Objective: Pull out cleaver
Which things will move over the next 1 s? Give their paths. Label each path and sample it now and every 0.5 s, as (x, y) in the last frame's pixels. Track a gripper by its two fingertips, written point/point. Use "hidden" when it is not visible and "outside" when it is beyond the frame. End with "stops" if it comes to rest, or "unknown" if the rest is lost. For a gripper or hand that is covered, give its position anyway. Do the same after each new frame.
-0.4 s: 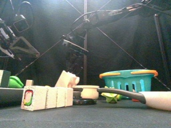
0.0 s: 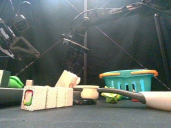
toy cleaver with black handle: (69, 75) (69, 70) (73, 63)
right gripper: (69, 68)/(73, 69) (69, 61)/(73, 63) (74, 53)/(78, 54)

